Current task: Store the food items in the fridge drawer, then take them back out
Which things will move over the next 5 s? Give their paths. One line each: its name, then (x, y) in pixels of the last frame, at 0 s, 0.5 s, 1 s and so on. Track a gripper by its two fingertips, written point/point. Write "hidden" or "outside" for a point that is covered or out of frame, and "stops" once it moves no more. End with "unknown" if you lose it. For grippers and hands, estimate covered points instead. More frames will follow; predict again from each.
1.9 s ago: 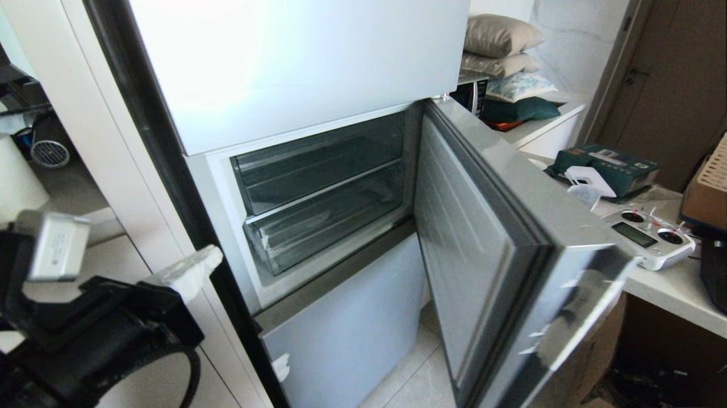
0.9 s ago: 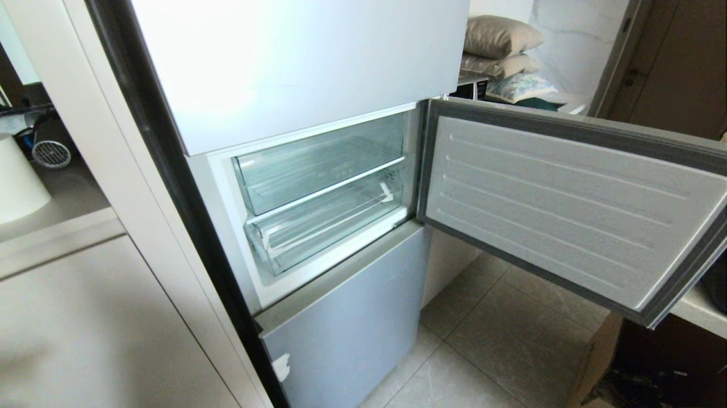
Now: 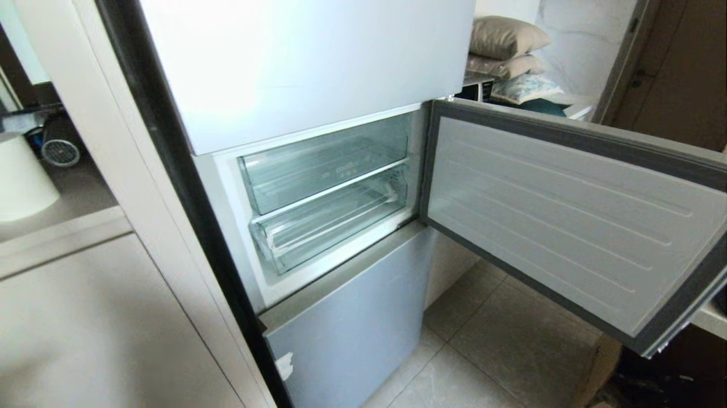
silver fridge door: (576, 209) (653, 240) hidden hidden hidden hidden hidden hidden hidden hidden hidden
clear plastic fridge drawer: (333, 220) (428, 219) (538, 237) (632, 257) (637, 261) stops
right gripper: outside outside outside outside outside outside (567, 309)/(583, 306) (551, 268)/(587, 265) (548, 264)/(591, 262) (542, 258)/(589, 257) (538, 260)/(586, 262)

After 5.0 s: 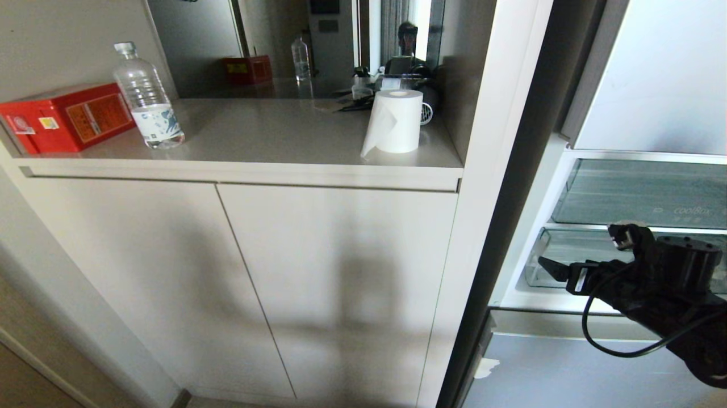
clear plastic fridge drawer: (637, 261) (637, 261) (637, 261) (637, 261) (637, 261) (637, 261) (641, 268) (645, 277) stops
right gripper: (538, 260)/(586, 262) (535, 260)/(583, 263) (533, 256)/(577, 258) (532, 252)/(571, 253) (531, 249)/(560, 248) (533, 248)/(545, 248) (546, 265)/(555, 265) (562, 289)/(578, 289) (576, 294)/(609, 295) (593, 261)/(629, 263) (600, 232)/(609, 232)

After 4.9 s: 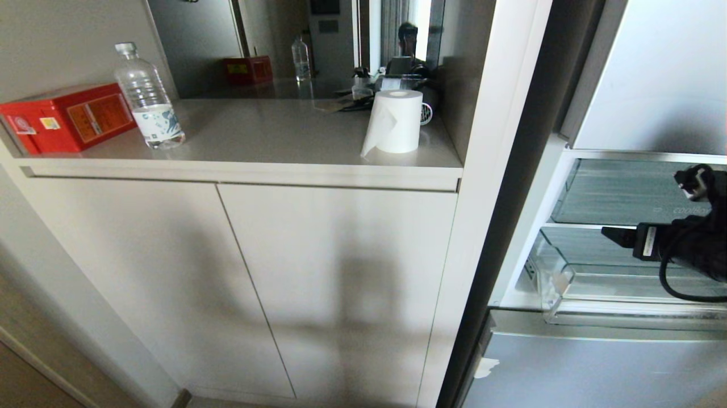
clear plastic fridge drawer: (645, 277) (646, 278) (649, 289) (652, 308) (655, 319) (657, 329) stops
right gripper: (602, 230)/(611, 230) (593, 247)/(599, 247) (603, 274)/(609, 272) (631, 302)/(637, 300) (647, 316)/(653, 313) (663, 330)/(669, 326) (675, 334)/(681, 331) (676, 317)/(682, 314) outside outside outside

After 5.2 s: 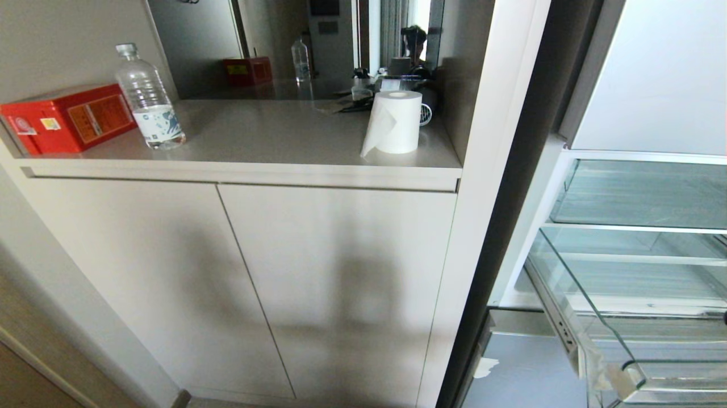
silver fridge door: hidden hidden hidden hidden (697, 223) (653, 218) (608, 209) (565, 199) (557, 197) stops
clear plastic fridge drawer: (657, 329) (657, 329) (657, 329) (657, 329) (586, 292) (478, 268) (407, 260) (356, 260) (345, 260) stops

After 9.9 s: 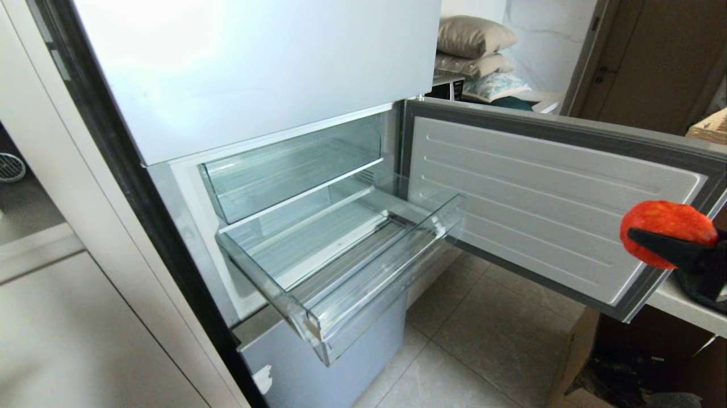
silver fridge door: (557, 197) (557, 197) (557, 197) (594, 206) (646, 215) (687, 222) (696, 224) stops
clear plastic fridge drawer: (345, 260) (345, 260) (345, 260) (382, 258) (473, 271) (546, 282) (562, 287) stops
small orange pumpkin: (668, 235) (609, 258) (608, 258) (608, 268) (604, 268) (595, 260) (572, 249) (546, 256) (531, 267) (529, 277) (529, 277)
right gripper: (629, 233)/(659, 223) (575, 259)/(607, 247) (574, 260)/(605, 247) (574, 269)/(604, 257) (571, 268)/(602, 257) (563, 259)/(593, 250) (543, 248)/(571, 240) (522, 254)/(548, 246) (508, 260)/(538, 251) (525, 249)/(565, 239) (592, 240)/(627, 235)

